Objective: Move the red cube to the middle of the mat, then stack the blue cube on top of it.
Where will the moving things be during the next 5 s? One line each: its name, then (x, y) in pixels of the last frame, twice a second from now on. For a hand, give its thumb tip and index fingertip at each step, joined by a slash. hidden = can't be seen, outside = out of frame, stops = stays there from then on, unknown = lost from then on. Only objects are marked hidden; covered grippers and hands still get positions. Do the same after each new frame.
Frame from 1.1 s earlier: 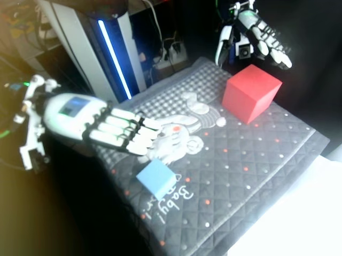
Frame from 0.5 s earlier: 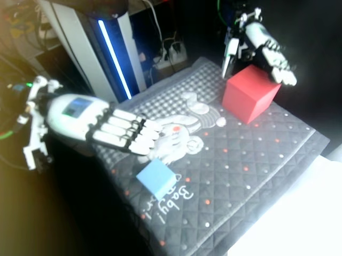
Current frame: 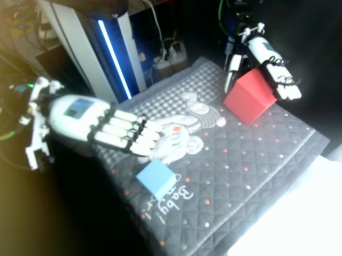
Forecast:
red cube: (251, 96) (237, 87) (227, 90) (205, 113) stops
light blue cube: (157, 179) (157, 179) (157, 179) (157, 179) (157, 179) (157, 179) (157, 179) hidden hidden (163, 139) (182, 104)
left robot hand: (122, 129)/(162, 129) (124, 129)/(164, 128) (124, 129)/(164, 129) (122, 131)/(162, 132) (126, 137)/(164, 145) (138, 151)/(171, 172) (142, 154)/(176, 173) (150, 163)/(185, 180) (149, 159)/(175, 167) (160, 126)/(188, 130) (177, 91)/(209, 90)
right robot hand: (226, 93)/(284, 99) (213, 79)/(247, 93) (203, 69)/(234, 89) (183, 95)/(211, 121) (187, 83)/(229, 100) (202, 63)/(253, 70) (206, 63)/(256, 69) (210, 64)/(258, 68) (213, 65)/(261, 68) (216, 65)/(265, 66) (219, 66)/(268, 67)

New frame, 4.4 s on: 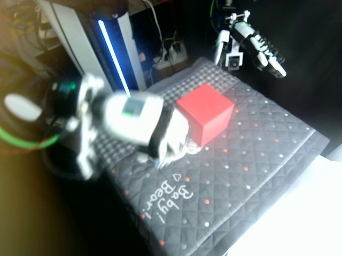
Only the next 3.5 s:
light blue cube: (160, 146) (178, 111) (197, 76) (196, 91) (201, 92) (202, 98) (203, 105) (203, 105)
left robot hand: (156, 133)/(183, 138) (174, 98)/(205, 98) (191, 63)/(227, 58) (191, 78)/(224, 76) (191, 78)/(232, 78) (188, 78)/(235, 72) (184, 77)/(237, 67) (131, 100)/(181, 96)
right robot hand: (216, 65)/(264, 66) (219, 66)/(268, 67) (221, 67)/(271, 68) (226, 68)/(272, 70) (229, 67)/(277, 68) (231, 66)/(278, 66) (234, 65)/(279, 64) (233, 62)/(283, 57)

